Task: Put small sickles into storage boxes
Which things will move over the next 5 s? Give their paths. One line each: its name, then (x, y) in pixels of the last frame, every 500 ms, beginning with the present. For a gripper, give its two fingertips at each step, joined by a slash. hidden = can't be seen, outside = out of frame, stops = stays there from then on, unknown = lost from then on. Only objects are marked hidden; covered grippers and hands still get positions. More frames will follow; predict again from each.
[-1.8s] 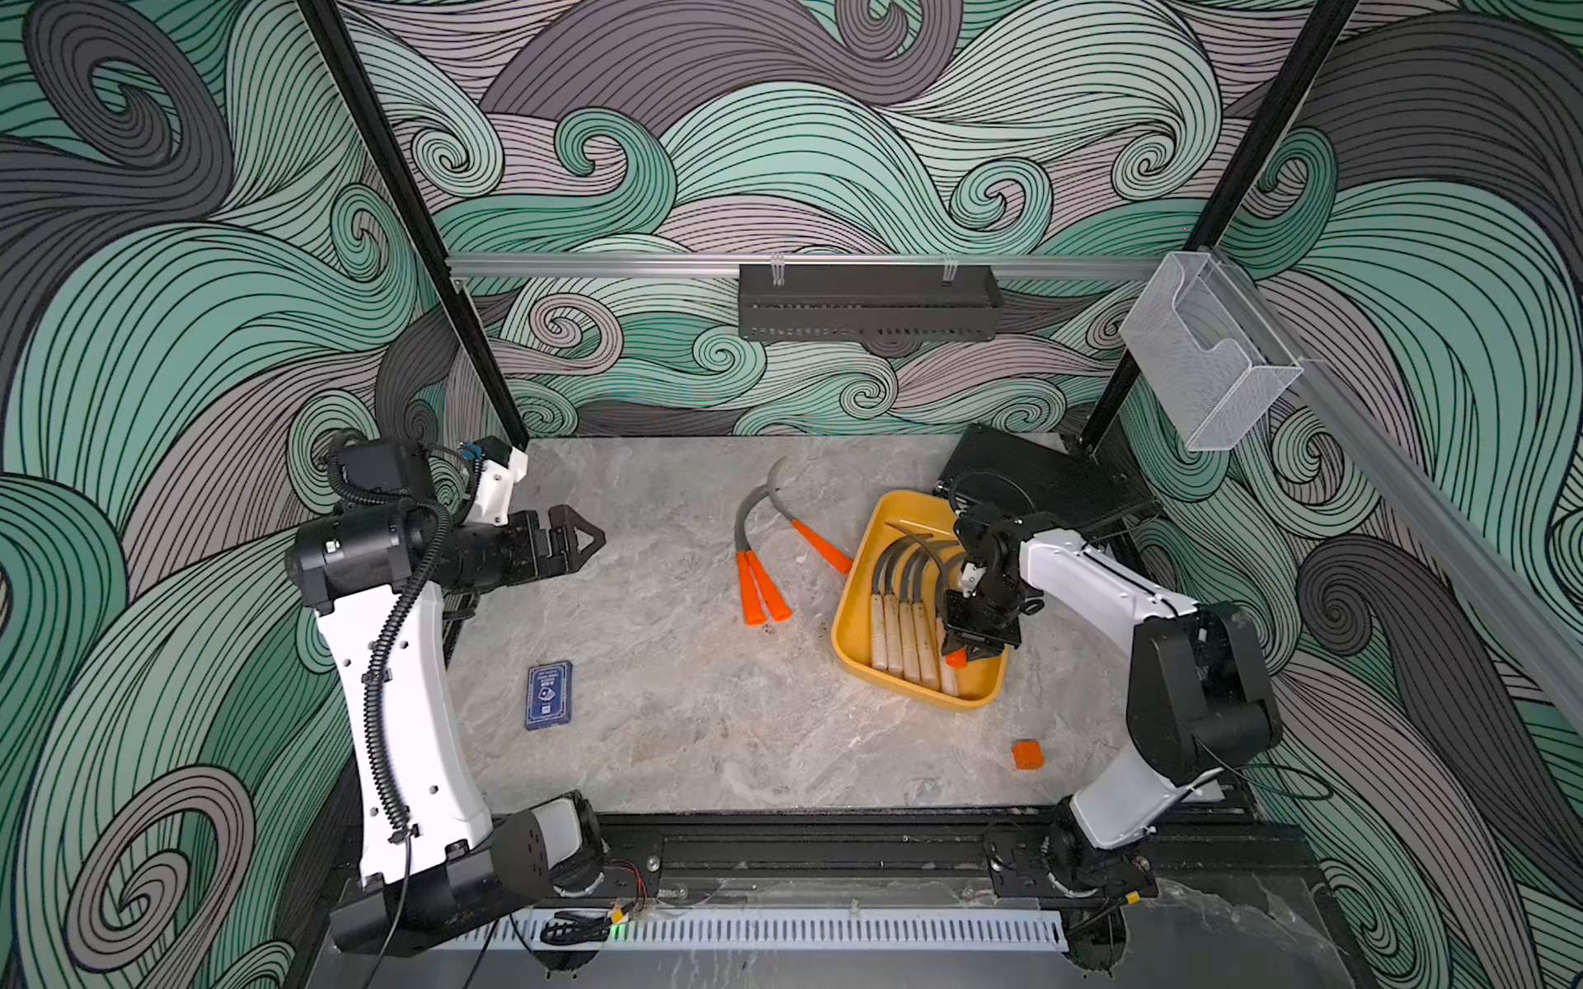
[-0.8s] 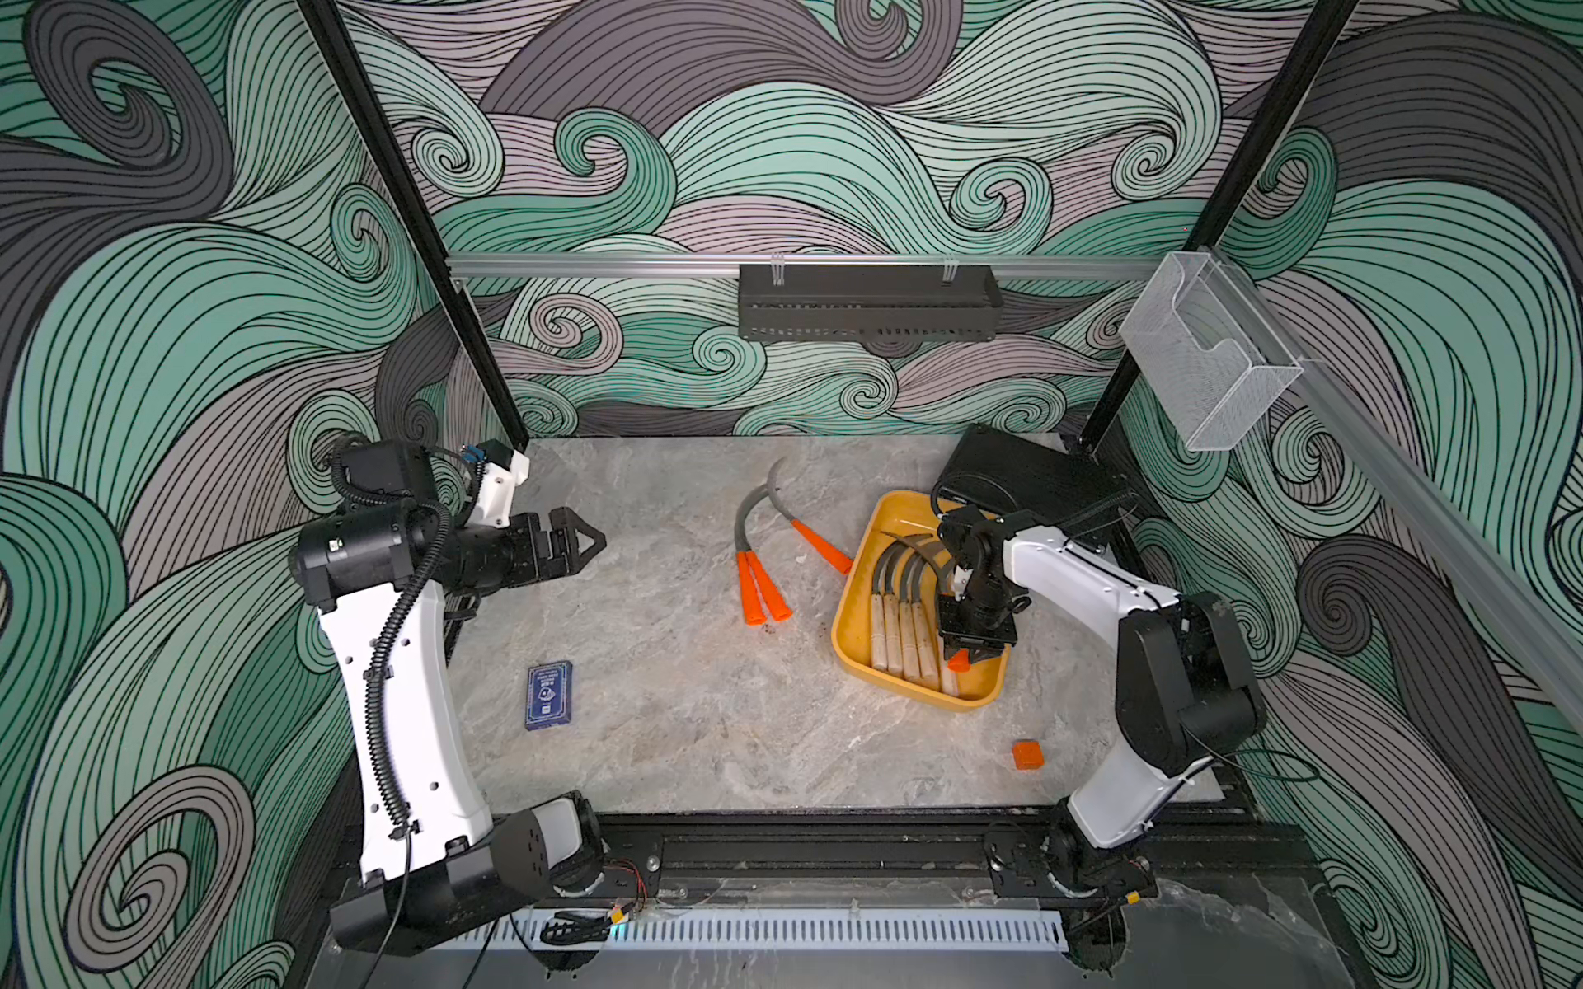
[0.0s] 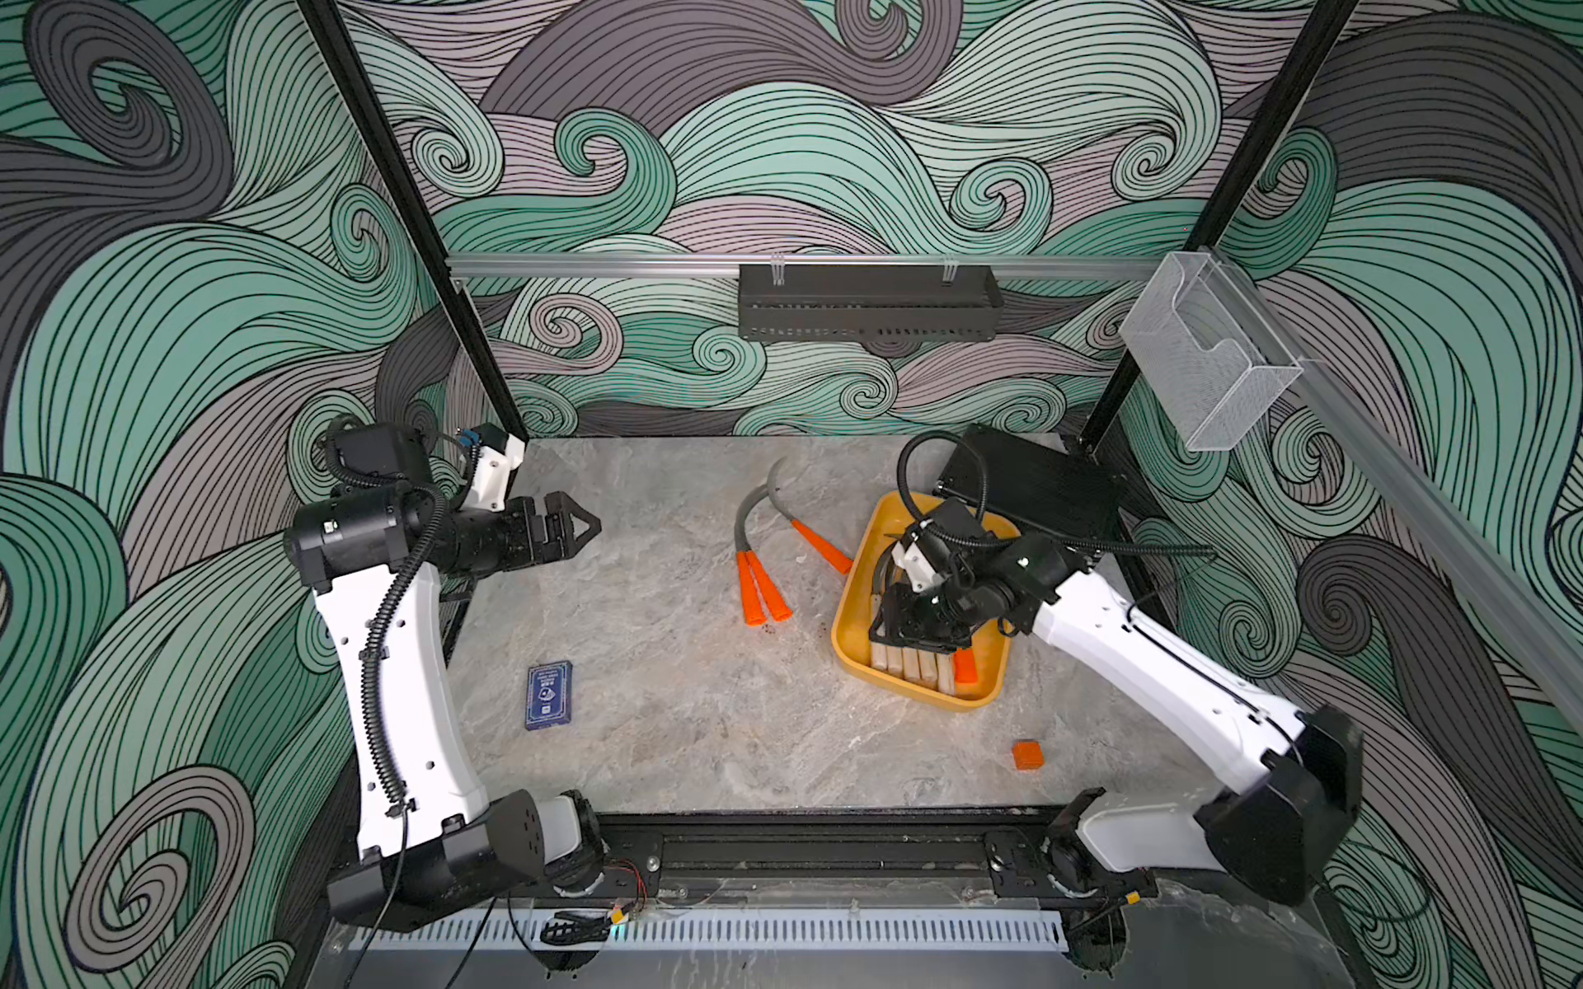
robot's right gripper: (871, 637)/(898, 641) (806, 676)/(861, 688) (802, 688)/(844, 693) (819, 649)/(830, 648) (800, 618)/(821, 614) (767, 589)/(793, 581) (768, 599)/(794, 589) (770, 607)/(797, 594) stops

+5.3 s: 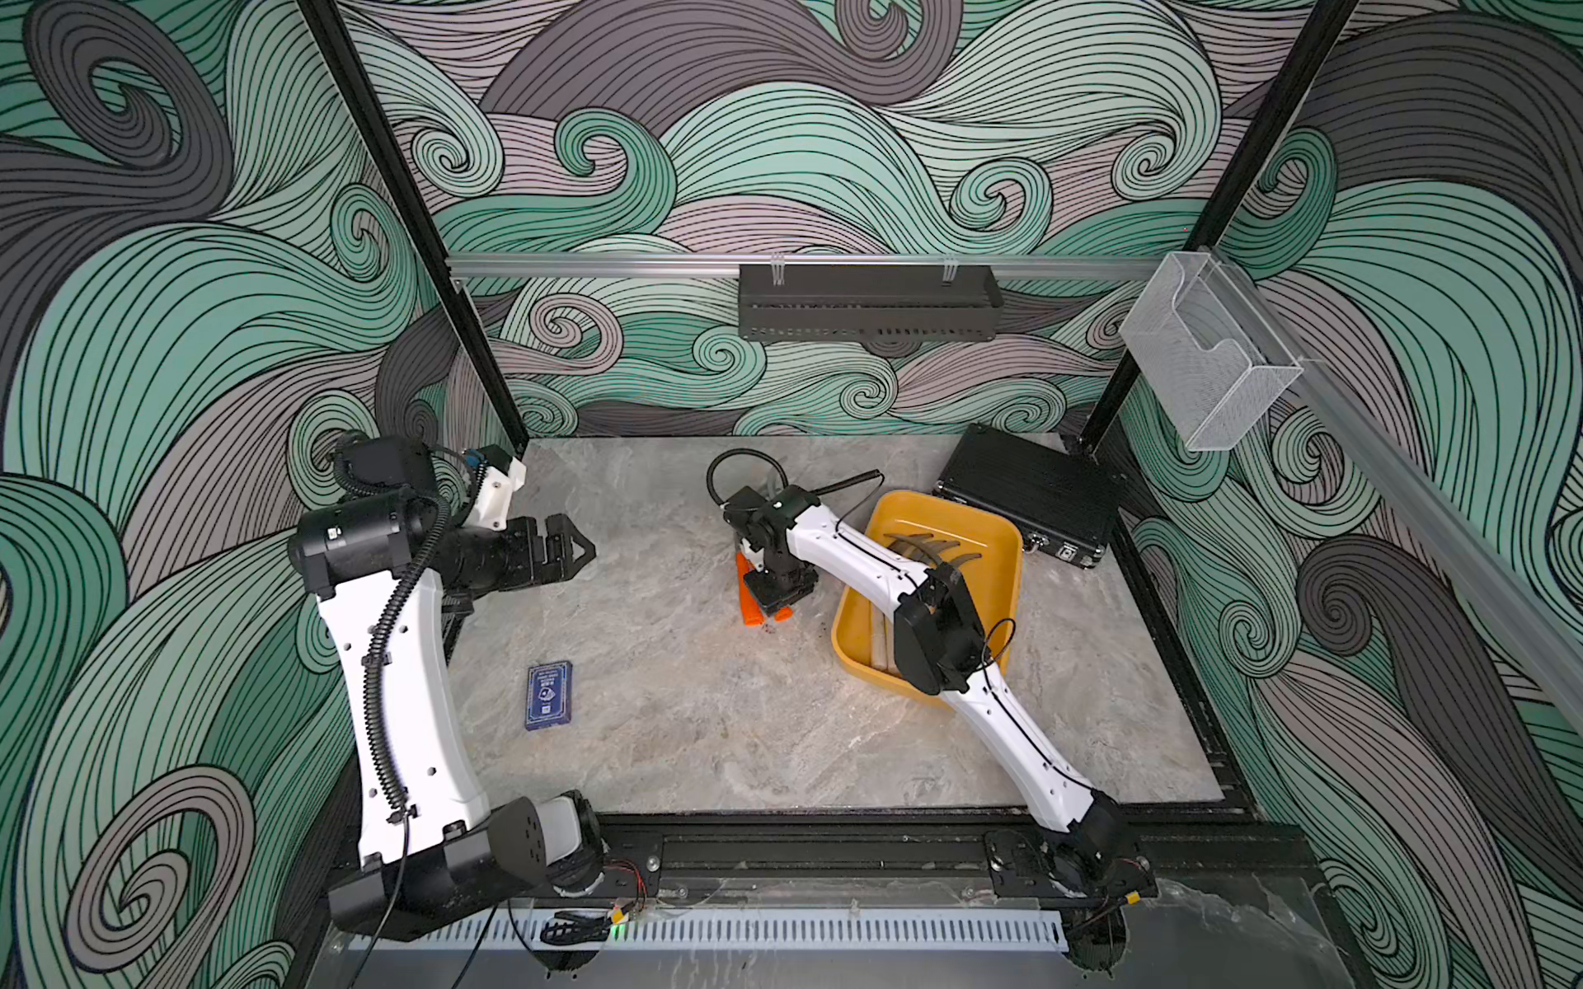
orange-handled sickle: (757, 556) (760, 556) (762, 554) (767, 547) (778, 535) (794, 527) (873, 575) (895, 591) stops
robot's right gripper: (771, 614)/(790, 603) (776, 610)/(790, 604) (775, 609)/(788, 603) (771, 596)/(785, 590) (770, 574)/(784, 569) (819, 595)/(834, 589) (892, 642)/(908, 637) (905, 654)/(922, 652) (896, 645)/(912, 644) stops

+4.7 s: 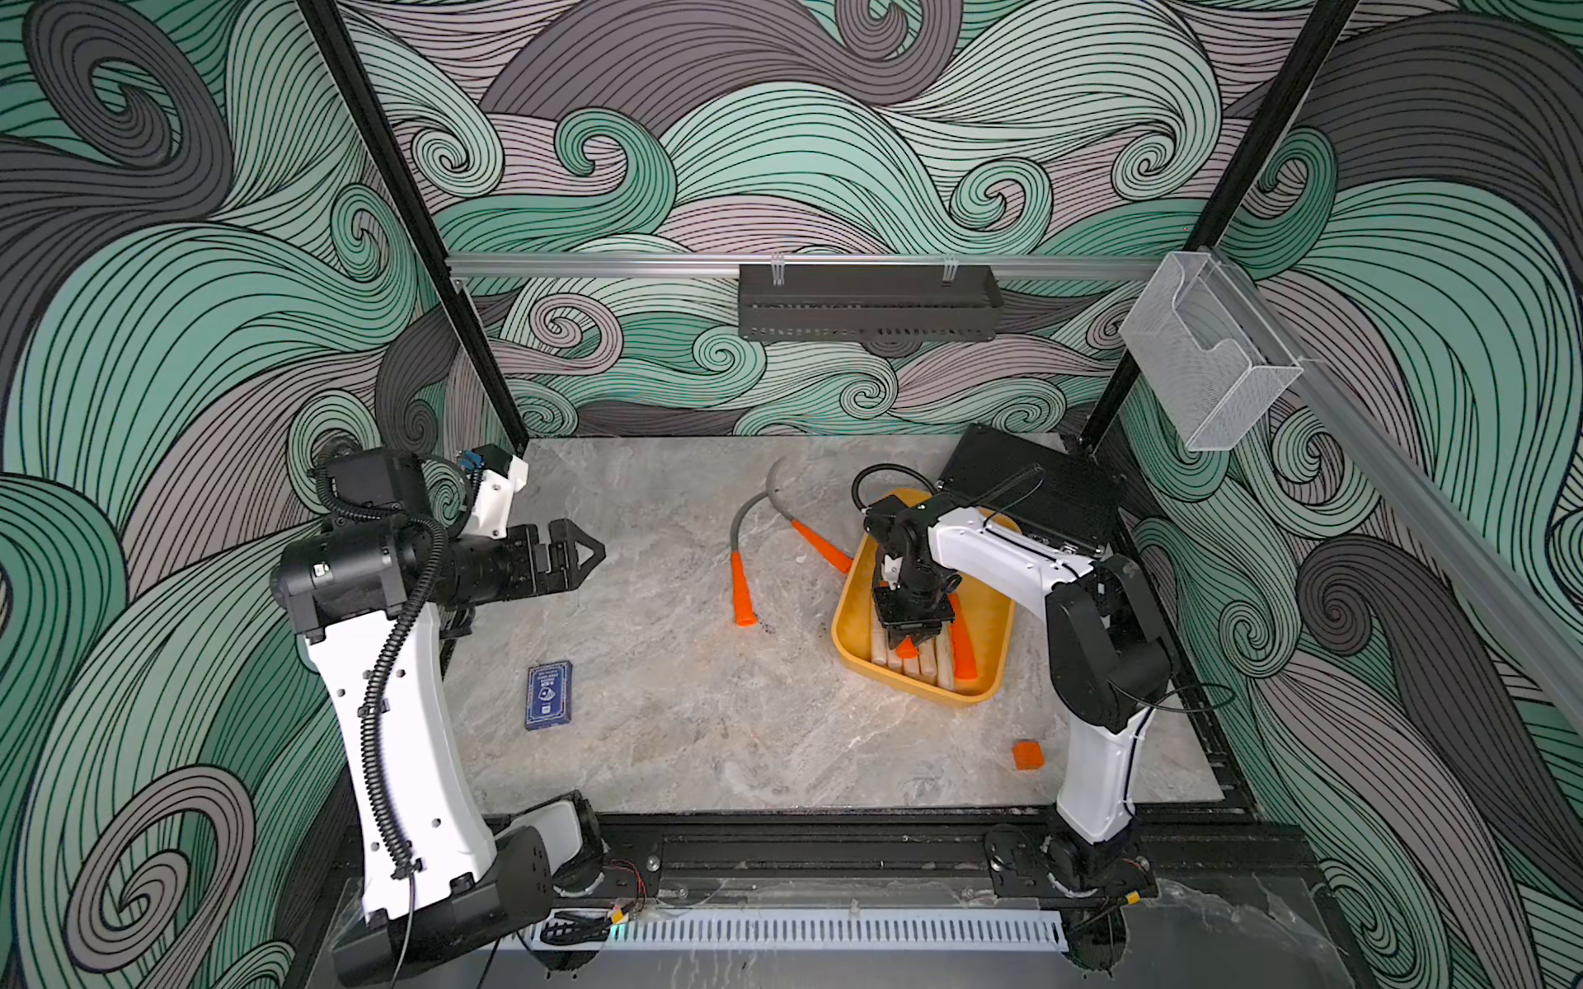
robot's right gripper: (895, 646)/(911, 644) (894, 648)/(915, 646) (893, 643)/(918, 642) (878, 597)/(905, 596) (791, 582)/(818, 576) (745, 604)/(773, 594) (736, 611)/(765, 601) (733, 615)/(761, 605) (734, 621)/(761, 610) (741, 623)/(761, 614) (764, 635)/(781, 626)

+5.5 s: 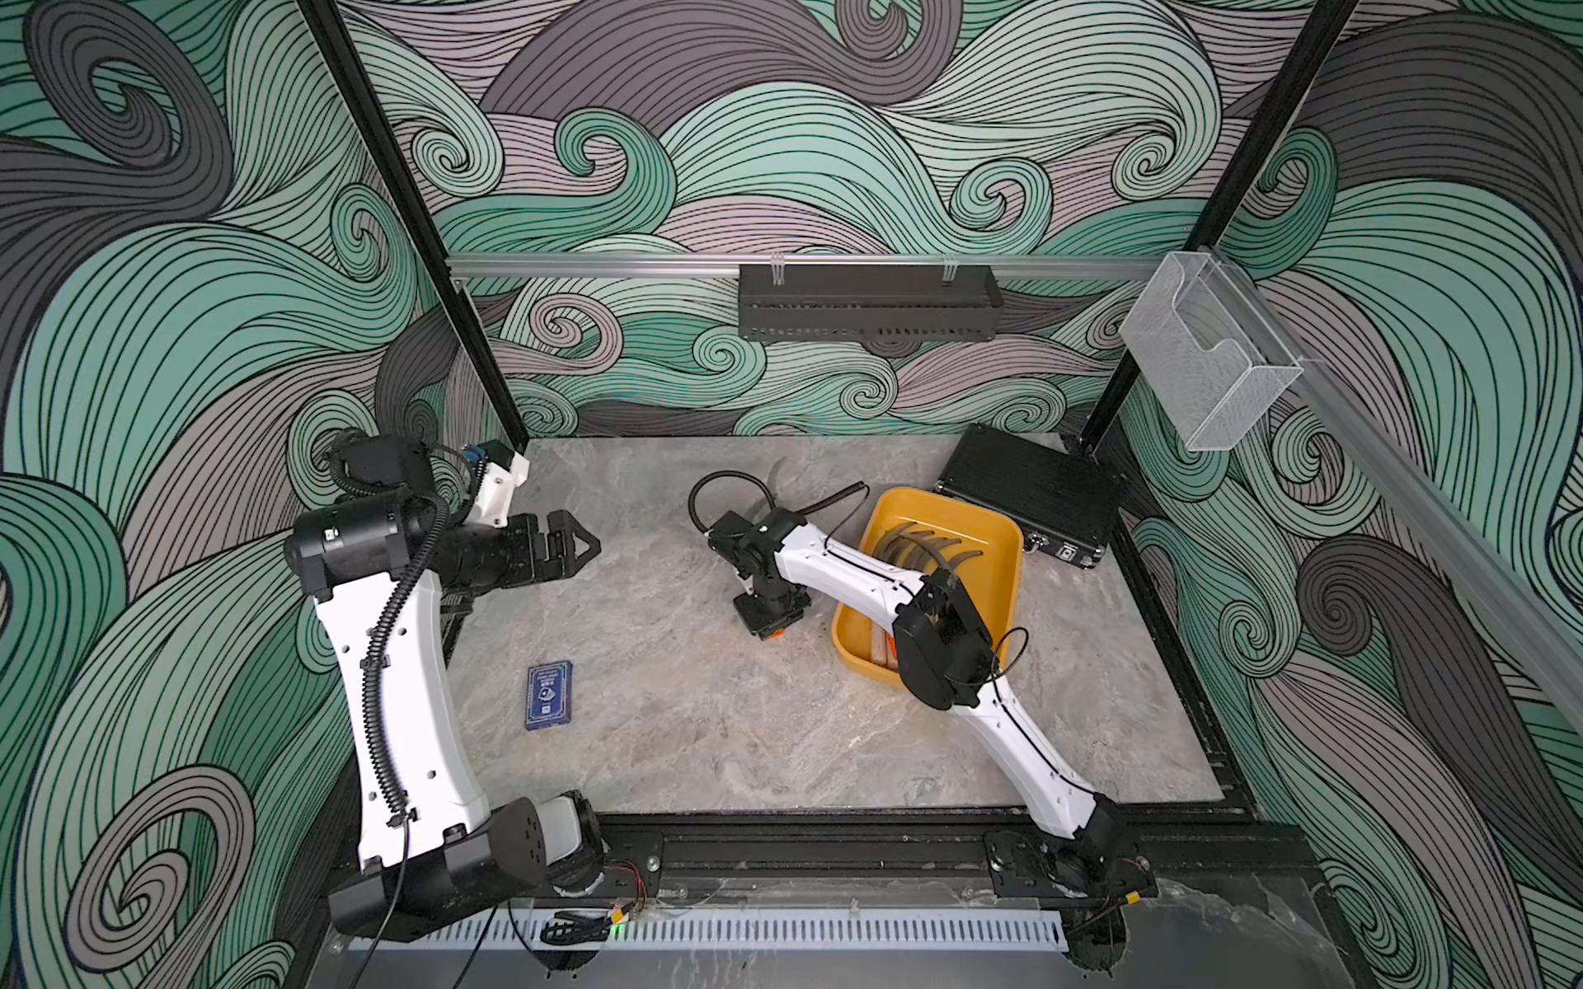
orange-handled sickle: (757, 576) (747, 563) (734, 543) (720, 522) (714, 512) (737, 512) (807, 524) (870, 539) (897, 558) (903, 575) (903, 585)
robot's right gripper: (764, 636)/(779, 627) (749, 616)/(765, 612) (728, 597)/(744, 597) (714, 572)/(729, 574) (698, 549)/(711, 553) (734, 565)/(747, 569) (809, 580)/(821, 584) (872, 599)/(884, 604) (895, 617)/(908, 622) (901, 630)/(916, 634) (898, 634)/(914, 637)

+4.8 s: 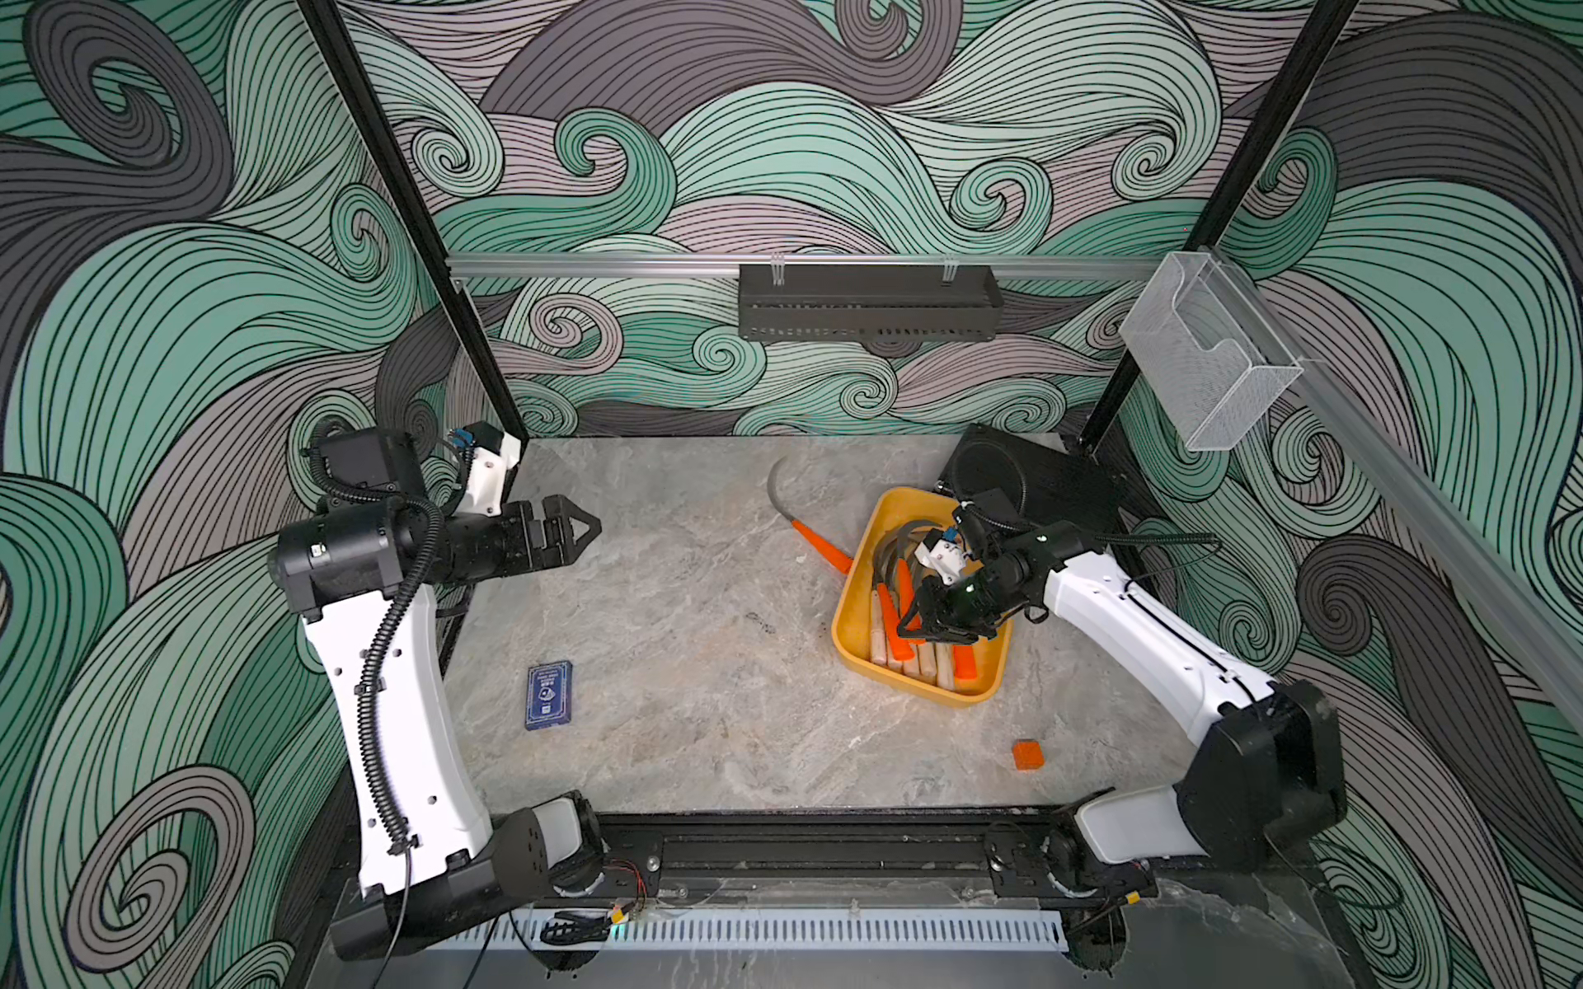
robot's right gripper: (901, 633)/(916, 637) (895, 636)/(911, 639) (892, 641)/(908, 643) (885, 640)/(908, 642) (887, 622)/(912, 624) (862, 560)/(889, 555) (868, 527)/(927, 502) (849, 560)/(901, 540) (813, 551)/(857, 537) (784, 540)/(827, 523) (791, 538)/(833, 523)

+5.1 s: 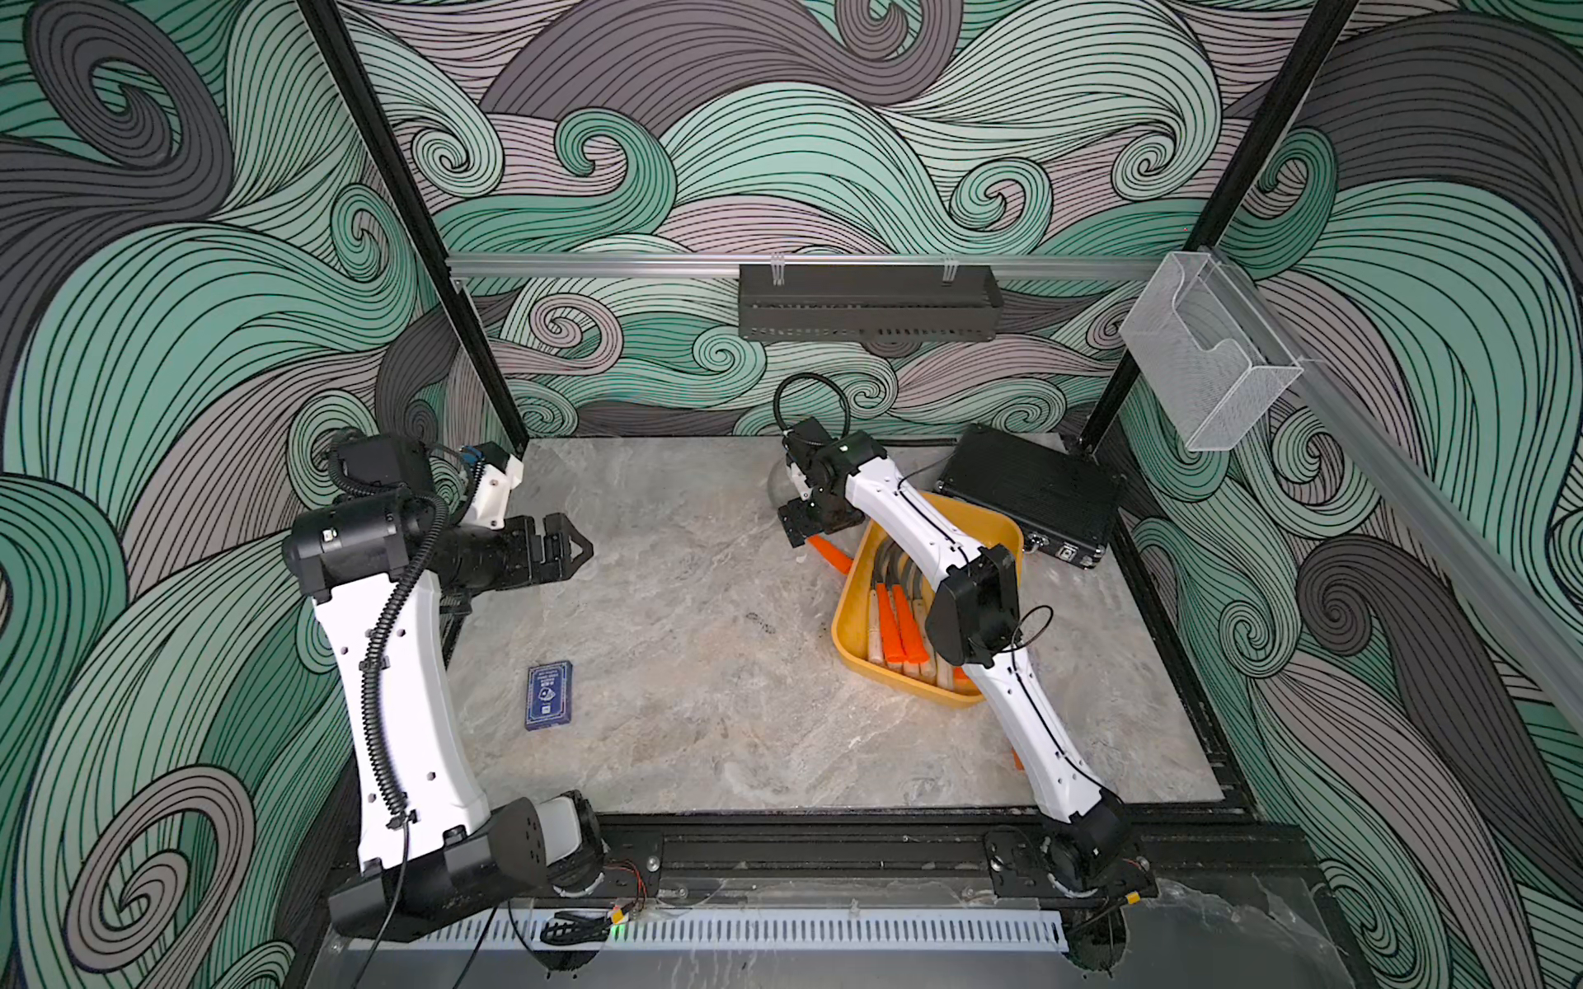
orange-handled sickle: (804, 524) (804, 525) (804, 526) (802, 527) (797, 529) (795, 529) (796, 529) (795, 531) (784, 525) (774, 519) (769, 517)
robot's right gripper: (793, 539)/(835, 524) (800, 536)/(841, 525) (794, 554)/(834, 543) (792, 571)/(827, 559) (791, 589)/(821, 575) (799, 586)/(828, 576) (801, 584)/(824, 576) (803, 583)/(817, 578) (787, 575)/(801, 573) (778, 560)/(792, 561) (765, 553)/(778, 556)

